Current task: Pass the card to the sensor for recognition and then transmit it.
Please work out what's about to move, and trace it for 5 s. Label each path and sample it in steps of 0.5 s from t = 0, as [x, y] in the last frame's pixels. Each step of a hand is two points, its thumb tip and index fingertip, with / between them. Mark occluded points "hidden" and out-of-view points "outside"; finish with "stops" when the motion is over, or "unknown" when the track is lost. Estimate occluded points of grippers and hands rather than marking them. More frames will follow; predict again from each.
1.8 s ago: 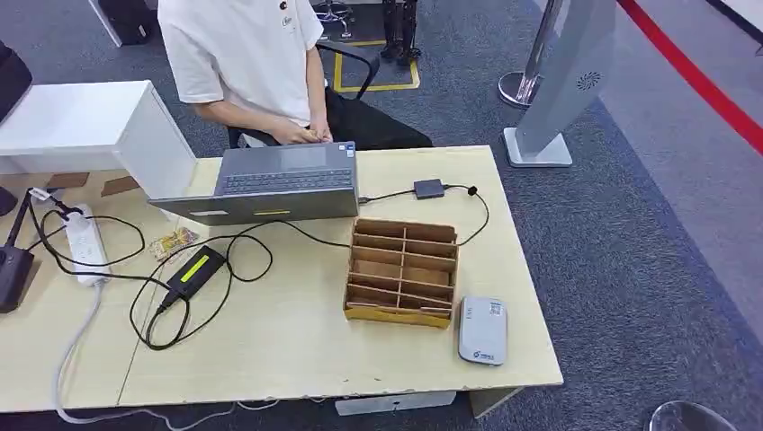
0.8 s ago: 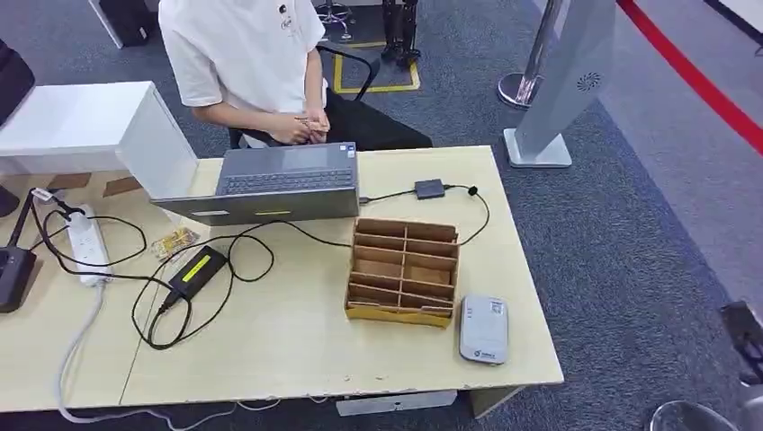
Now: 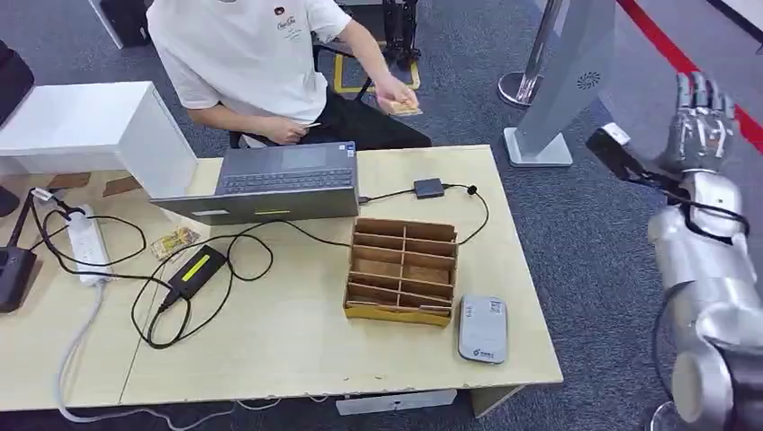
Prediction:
yellow printed card: [404, 106] [427, 143] [438, 165] [435, 162] [431, 160] [465, 194] [508, 237] [549, 282] [541, 318] [528, 348] [508, 344]
gray card reader: [483, 330] [483, 330] [483, 330] [483, 330] [483, 330] [483, 330] [483, 330] [483, 330] [481, 329] [478, 329] [461, 325]
robot hand: [657, 161]/[682, 75] [524, 170]/[529, 89] [441, 175]/[436, 106] [435, 170]/[432, 126] [428, 166]/[428, 146] [464, 200]/[465, 186] [511, 243]/[513, 232] [555, 288]/[559, 278] [543, 322]/[547, 312] [526, 350]/[531, 339] [508, 348]/[511, 336]
human hand on the left: [308, 125]/[304, 136] [299, 127]/[297, 137] [294, 129]/[292, 138] [294, 130]/[293, 139] [293, 132]/[294, 140] [306, 130]/[307, 140] [322, 128]/[323, 139] [338, 126]/[340, 138] [335, 125]/[338, 137] [327, 125]/[331, 137] [323, 127]/[329, 139]
human hand on the right: [405, 99]/[399, 112] [423, 135]/[419, 147] [432, 156]/[429, 168] [428, 155]/[424, 168] [424, 153]/[419, 168] [398, 144]/[396, 158] [367, 134]/[369, 147] [339, 124]/[345, 135] [334, 123]/[340, 134] [324, 123]/[329, 133] [321, 124]/[327, 135]

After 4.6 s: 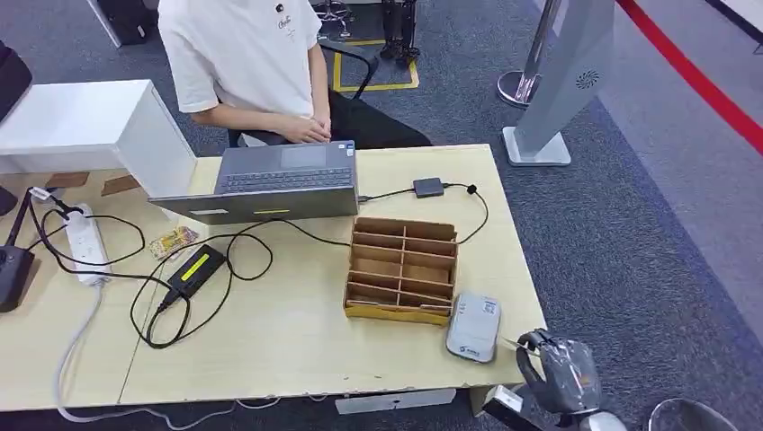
yellow printed card: [522, 348] [505, 332] [495, 283] hidden hidden hidden hidden [422, 129] stops
yellow printed card: [435, 311] [422, 309] stops
gray card reader: [473, 327] [460, 325] stops
robot hand: [522, 350]/[526, 338] [503, 336]/[506, 324] [473, 265]/[477, 253] [432, 148]/[433, 133] [412, 134]/[410, 117] [405, 150]/[397, 110] [446, 148]/[439, 74] [528, 166]/[534, 97] [564, 259]/[576, 202] [556, 336]/[578, 279] [546, 351]/[568, 289]
human hand on the left: [322, 127]/[328, 139] [324, 128]/[330, 139] [327, 130]/[332, 139] [331, 131]/[335, 139] [335, 130]/[336, 139] [346, 117]/[349, 128] [376, 98]/[385, 113] [410, 165]/[419, 179] [427, 229]/[435, 245] [426, 290]/[434, 298] [410, 236]/[402, 250]
human hand on the right: [320, 124]/[325, 135] [322, 124]/[328, 135] [341, 121]/[345, 135] [417, 97]/[410, 123] [409, 112]/[412, 132] [379, 115]/[387, 128] [374, 98]/[379, 112] [412, 116]/[413, 129] [428, 126]/[424, 138] stops

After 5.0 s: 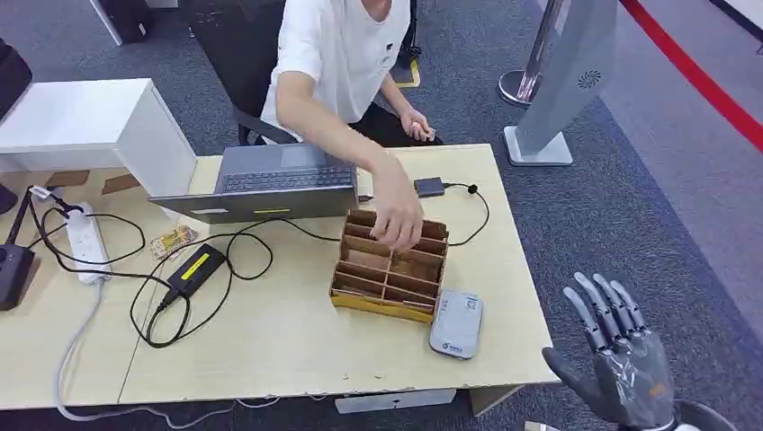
yellow printed card: [421, 130] [379, 121] hidden hidden hidden hidden hidden hidden hidden hidden hidden
robot hand: [546, 351]/[568, 289] [536, 358]/[557, 295] [473, 377]/[484, 310] [420, 379]/[422, 310] [397, 358]/[399, 290] [399, 346]/[402, 279] [407, 339]/[412, 273] [411, 334]/[419, 268] [406, 329]/[414, 263] [404, 329]/[412, 262] [406, 327]/[412, 270]
human hand on the left: [410, 236]/[402, 250] [374, 96]/[384, 111] [355, 113]/[361, 125] stops
human hand on the right: [428, 127]/[424, 139] [392, 118]/[386, 132] [356, 112]/[359, 124] [358, 115]/[361, 127] stops

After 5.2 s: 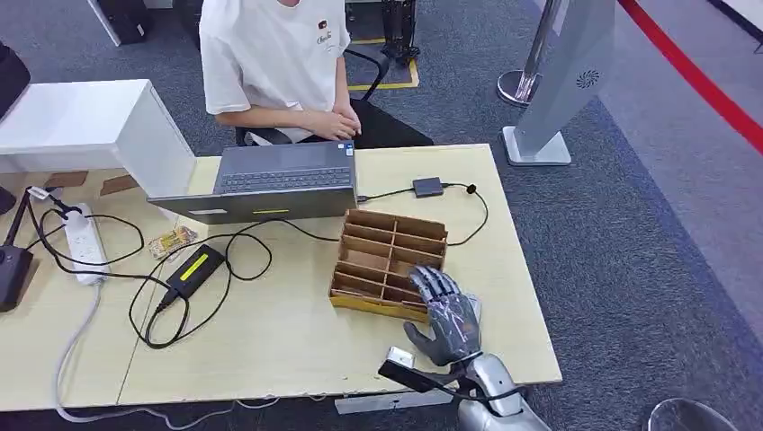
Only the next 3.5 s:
yellow printed card: [416, 307] [416, 304] [414, 298] [411, 272] [407, 221] [404, 198] hidden hidden
robot hand: [407, 325]/[412, 274] [408, 308]/[410, 296] [406, 301]/[409, 290] [402, 271]/[404, 260] [401, 209]/[399, 200] [408, 161]/[404, 149] [420, 137]/[416, 121] [417, 149]/[416, 135]
human hand on the left: [352, 118]/[358, 130] [352, 118]/[358, 130] [352, 118]/[358, 130] [353, 112]/[359, 123] [355, 97]/[362, 107] [398, 104]/[387, 129] [432, 117]/[431, 144] [421, 142]/[428, 161]
human hand on the right: [355, 119]/[358, 131] [355, 119]/[358, 131] [355, 119]/[358, 131] [361, 120]/[361, 131] [377, 121]/[369, 132] [386, 121]/[377, 132] stops

